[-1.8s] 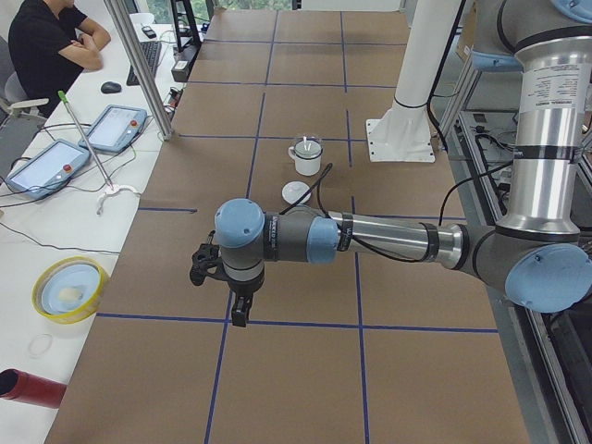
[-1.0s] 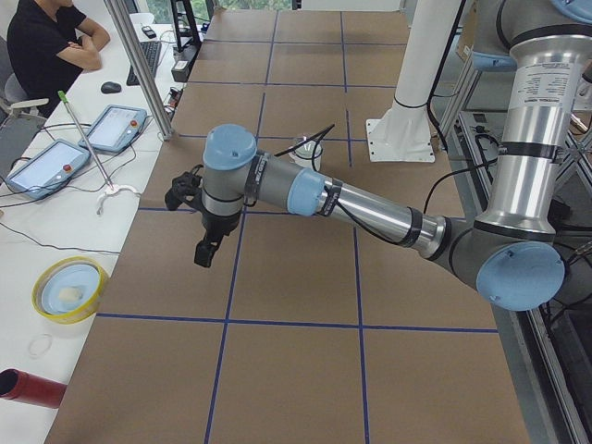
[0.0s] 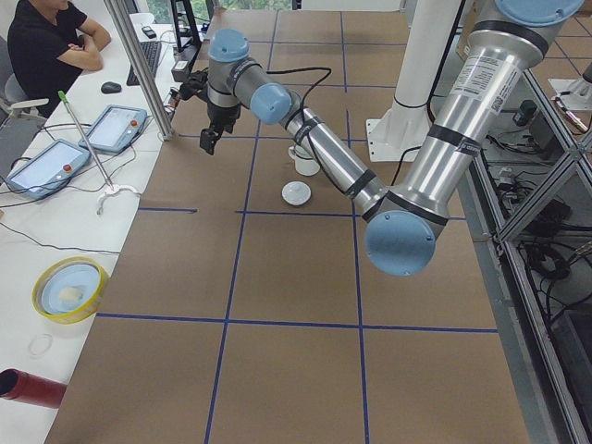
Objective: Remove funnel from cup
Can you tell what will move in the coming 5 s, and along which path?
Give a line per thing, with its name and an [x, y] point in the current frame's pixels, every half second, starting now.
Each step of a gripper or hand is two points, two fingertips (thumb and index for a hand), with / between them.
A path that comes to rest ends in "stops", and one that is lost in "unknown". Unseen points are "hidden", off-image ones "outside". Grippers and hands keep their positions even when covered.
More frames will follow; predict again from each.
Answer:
clear glass funnel: [307, 146] [307, 146] [307, 146] [307, 146] [307, 146] [307, 146] [308, 142] [304, 136] [279, 124] [241, 126] [226, 147]
robot's left gripper: [210, 155]/[228, 136] [249, 125]/[259, 106] [290, 124]/[292, 105] [312, 130]/[310, 114] [313, 141]/[311, 128] [311, 142]/[310, 134] [309, 138]/[308, 136] [300, 121]/[299, 119] [280, 105]/[280, 103] [238, 112]/[238, 110] [221, 145]/[220, 144]

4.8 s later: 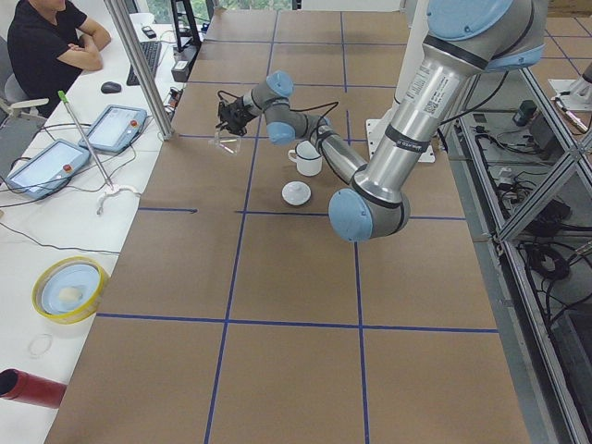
clear glass funnel: [227, 143] [225, 155] [224, 166] [223, 178] stops
robot's left gripper: [221, 134]/[219, 132] [224, 160]/[223, 158] [222, 165]/[220, 163] [225, 173]/[217, 162] [229, 175]/[217, 156] [243, 175]/[233, 154] [263, 173]/[258, 154] [274, 177]/[276, 159] [277, 190]/[280, 173] [284, 195]/[287, 178] [293, 195]/[296, 178]

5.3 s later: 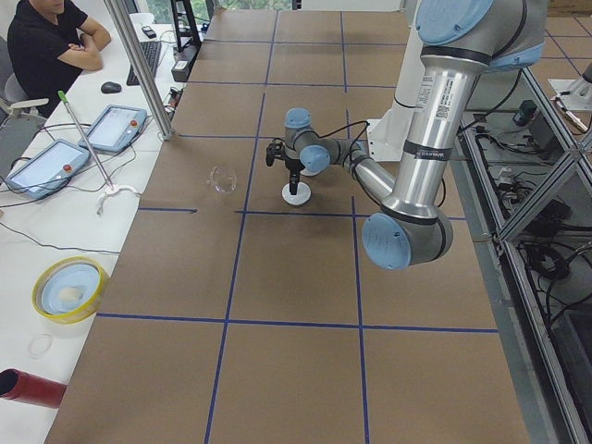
white round lid: [296, 193] [296, 187] [297, 179] [299, 167] [303, 152] [307, 142] [308, 145] stops
robot's left gripper: [294, 195]/[297, 179] [295, 193]/[297, 185] [296, 187]/[298, 181] [298, 157]/[298, 150] [306, 138]/[304, 132] [308, 140]/[306, 134] [309, 143]/[307, 137] stops

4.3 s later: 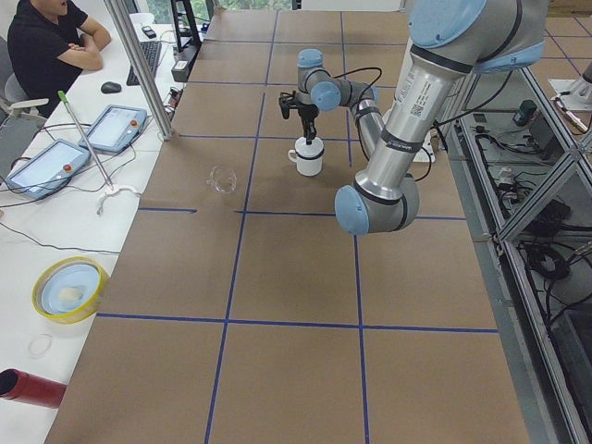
robot's left gripper: [310, 144]/[308, 139] [310, 144]/[308, 138] [310, 145]/[308, 139] [310, 145]/[308, 139] [310, 145]/[308, 139] [309, 146]/[308, 140] [311, 148]/[307, 134] [309, 142]/[304, 126] [273, 141]/[276, 124] [214, 177]/[226, 159] [210, 269]/[224, 243]

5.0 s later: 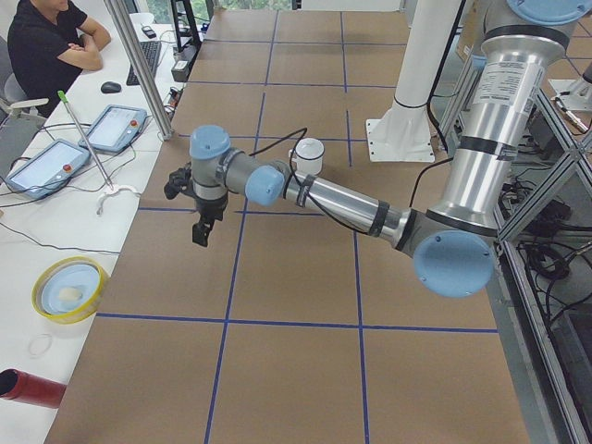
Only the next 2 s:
human hand on the right: [82, 36]/[79, 33] [79, 25]/[76, 21] [75, 14]/[73, 8] [74, 11]/[74, 5] [76, 16]/[77, 10]
robot's left gripper: [209, 266]/[224, 241] [246, 328]/[257, 296] [261, 340]/[269, 306] [271, 343]/[276, 308] [270, 341]/[275, 306]

